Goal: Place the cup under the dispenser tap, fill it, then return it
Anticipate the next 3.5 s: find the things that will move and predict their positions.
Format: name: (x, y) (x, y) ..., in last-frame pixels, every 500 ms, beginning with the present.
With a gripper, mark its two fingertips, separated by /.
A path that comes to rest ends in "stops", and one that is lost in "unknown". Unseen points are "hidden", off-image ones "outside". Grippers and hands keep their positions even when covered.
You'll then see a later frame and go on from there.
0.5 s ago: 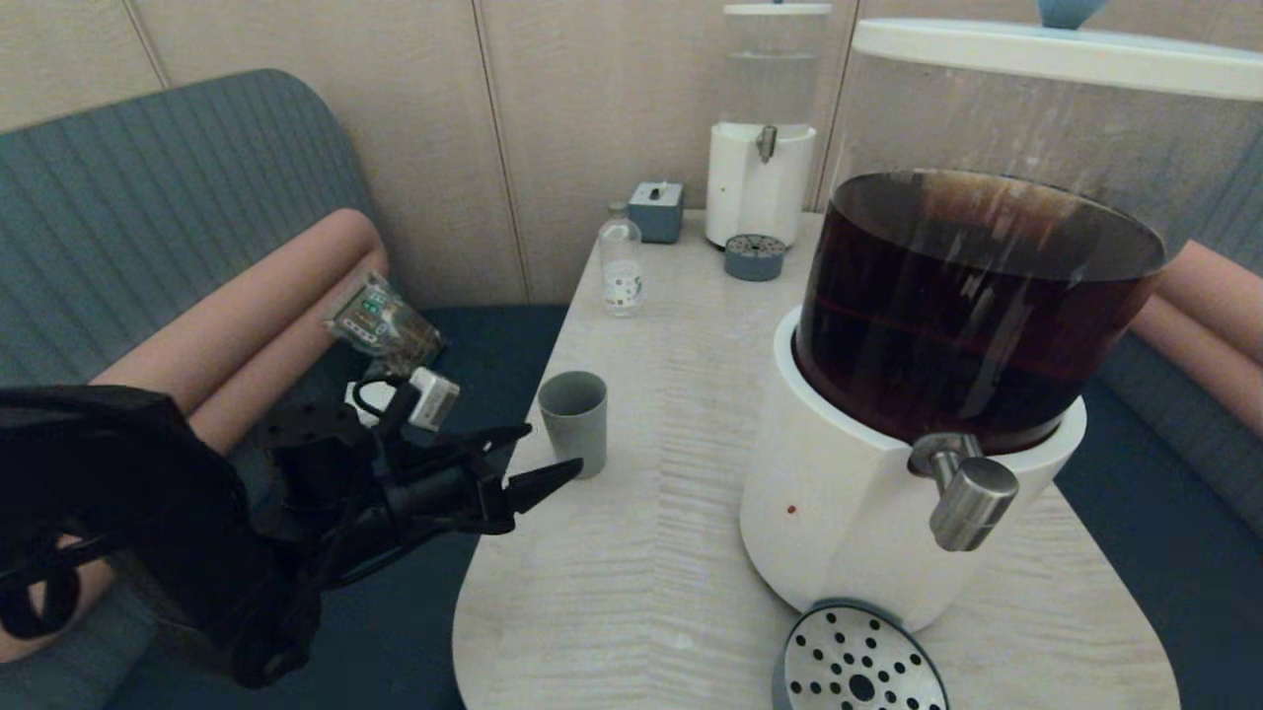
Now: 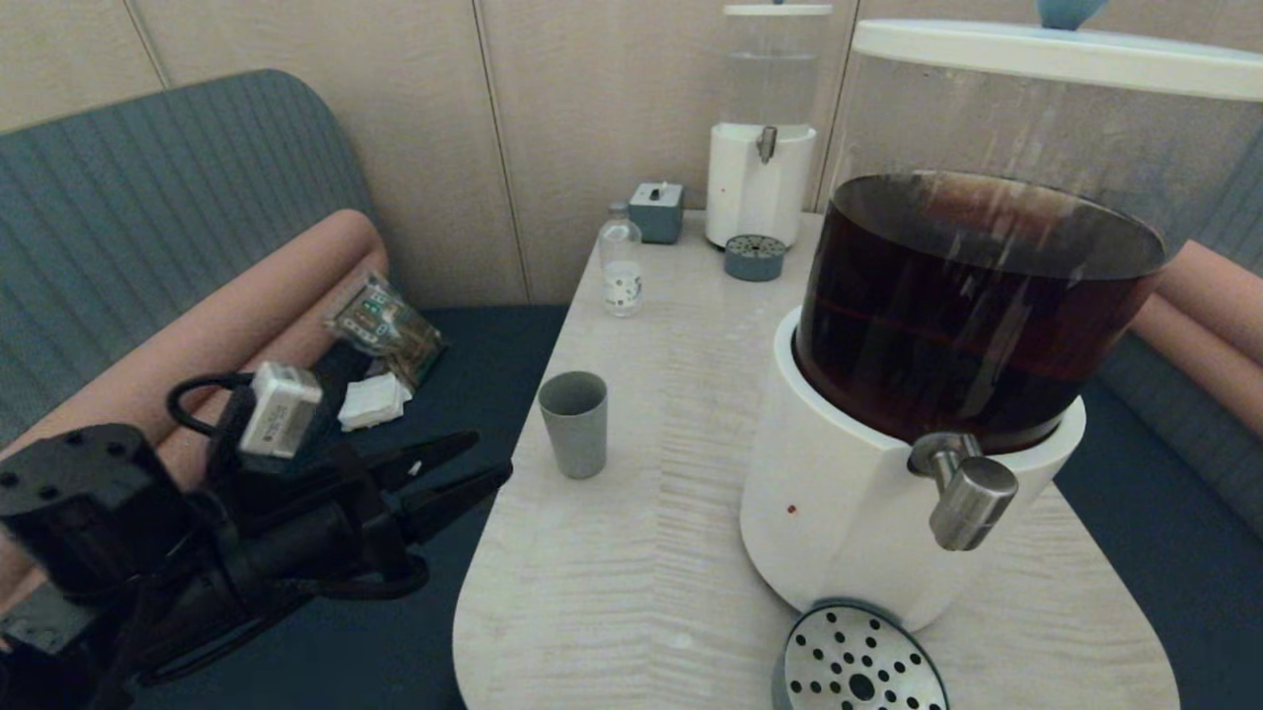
robot's left gripper: (473, 431)/(503, 459) (330, 317)/(332, 318) outside outside outside outside outside outside

